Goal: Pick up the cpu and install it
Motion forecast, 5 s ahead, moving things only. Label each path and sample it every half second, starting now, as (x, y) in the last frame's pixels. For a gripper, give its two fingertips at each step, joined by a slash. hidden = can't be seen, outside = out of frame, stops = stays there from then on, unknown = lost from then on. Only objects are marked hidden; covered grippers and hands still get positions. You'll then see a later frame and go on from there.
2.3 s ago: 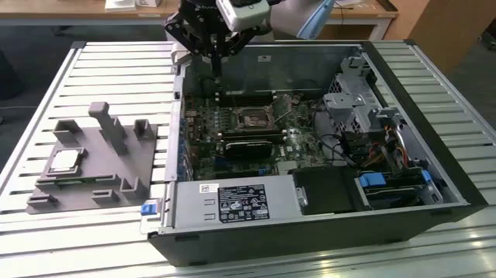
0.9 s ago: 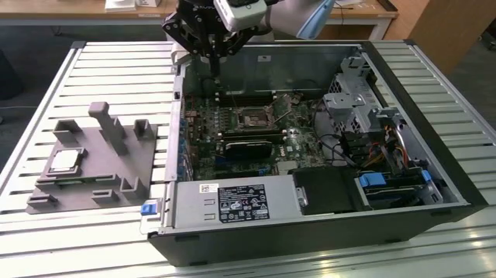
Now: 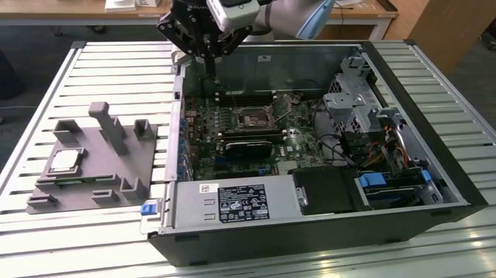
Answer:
gripper: (213, 80)/(212, 80) (212, 80)/(212, 80) (211, 80)/(211, 80) (211, 80)/(210, 80) (210, 80)/(210, 80) (209, 80)/(209, 80) (209, 80)/(208, 80) (208, 80)/(208, 80) (206, 80)/(206, 80) (203, 80)/(203, 80) (199, 80)/(199, 80)

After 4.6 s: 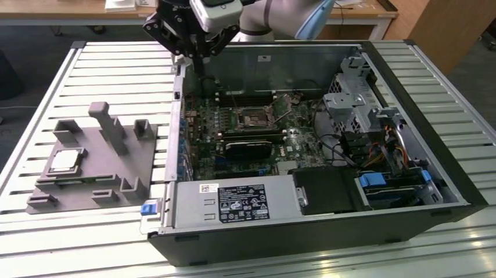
gripper: (202, 80)/(202, 80) (198, 80)/(198, 80) (195, 80)/(194, 80) (191, 80)/(191, 80) (187, 81)/(187, 81) (183, 81)/(183, 81) (180, 81)/(179, 81) (174, 81)/(174, 81) (168, 81)/(168, 81) (162, 82)/(161, 82) (156, 82)/(155, 82)

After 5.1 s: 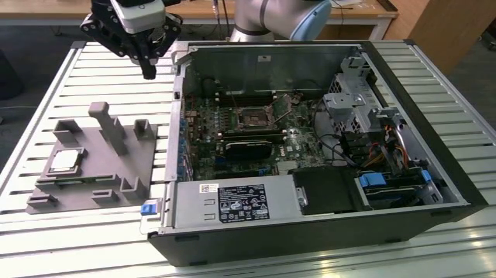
gripper: (154, 82)/(154, 82) (148, 82)/(148, 82) (142, 82)/(142, 82) (136, 82)/(135, 82) (131, 83)/(130, 83) (126, 83)/(125, 83) (121, 83)/(120, 83) (116, 83)/(115, 83) (110, 84)/(110, 84) (104, 84)/(104, 84) (98, 84)/(98, 84)

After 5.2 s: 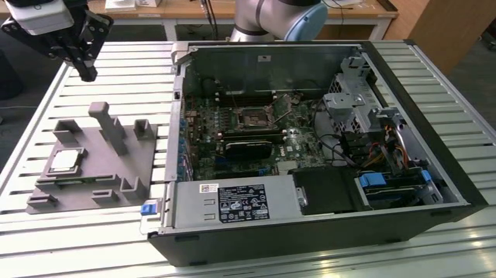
gripper: (95, 84)/(95, 84) (89, 85)/(89, 85) (83, 85)/(83, 85) (77, 85)/(77, 85) (71, 85)/(71, 85) (65, 86)/(65, 86) (59, 86)/(58, 86) (51, 86)/(51, 86) (41, 87)/(41, 87) (31, 87)/(31, 87) (21, 88)/(21, 88)

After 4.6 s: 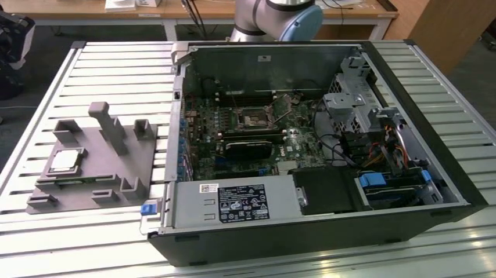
gripper: (29, 87)/(29, 87) (19, 88)/(19, 88) (11, 88)/(11, 88) (11, 89)/(10, 89) (12, 91)/(11, 91) (15, 94)/(14, 94) (17, 98)/(17, 98) (22, 103)/(17, 103) (31, 108)/(11, 108) (39, 111)/(8, 111) (46, 114)/(4, 114)

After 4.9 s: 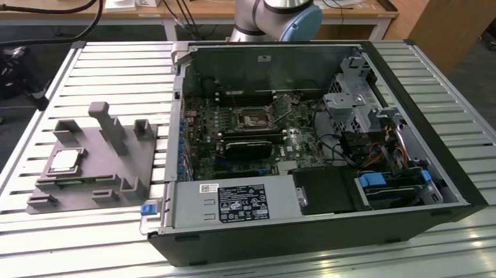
gripper: (45, 113)/(3, 113) (50, 117)/(1, 117) (53, 121)/(1, 121) (56, 125)/(5, 125) (58, 128)/(9, 129) (61, 132)/(12, 132) (61, 136)/(21, 137) (64, 140)/(24, 140) (66, 143)/(27, 143) (69, 146)/(30, 146) (71, 148)/(33, 149)

